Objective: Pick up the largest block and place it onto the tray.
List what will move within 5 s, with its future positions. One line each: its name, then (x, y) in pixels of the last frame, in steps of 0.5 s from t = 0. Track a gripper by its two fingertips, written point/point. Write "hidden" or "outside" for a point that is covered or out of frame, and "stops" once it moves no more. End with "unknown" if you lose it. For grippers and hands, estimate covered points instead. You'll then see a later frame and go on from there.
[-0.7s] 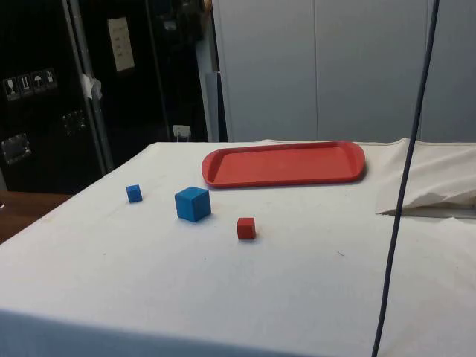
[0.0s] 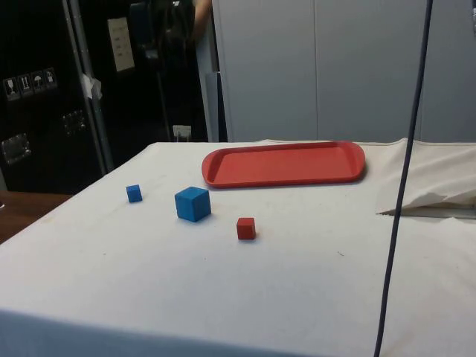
large blue cube: (193, 204) (193, 204) (193, 204) (193, 204) (193, 204) (193, 204) (193, 204) (190, 206) (188, 194) (192, 178) (206, 165)
black two-finger gripper: (155, 71)/(182, 61) (162, 101)/(188, 89) (168, 132)/(193, 117) (171, 154)/(196, 139) (173, 175)/(198, 159) (174, 194)/(200, 178) (174, 204)/(201, 187) (179, 207)/(197, 194) (178, 194)/(195, 183) (184, 178)/(200, 166) (198, 165)/(213, 154)

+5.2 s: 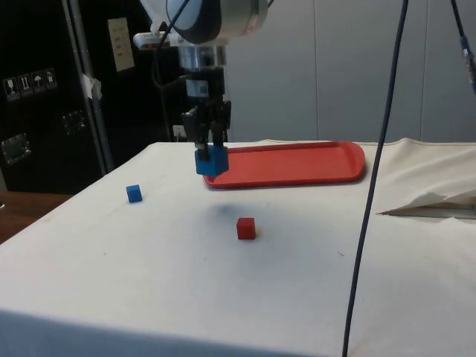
large blue cube: (212, 161) (222, 141) (244, 138) (260, 140) (267, 148) (269, 153) (271, 157) (272, 161) stops
black two-finger gripper: (204, 160)/(219, 150) (215, 140)/(229, 130) (237, 137)/(250, 128) (254, 139)/(265, 130) (262, 147)/(273, 137) (263, 150)/(275, 139) (264, 153)/(278, 141) (264, 152)/(279, 141) (257, 137)/(273, 127) (245, 120)/(260, 112) (228, 104)/(244, 97)

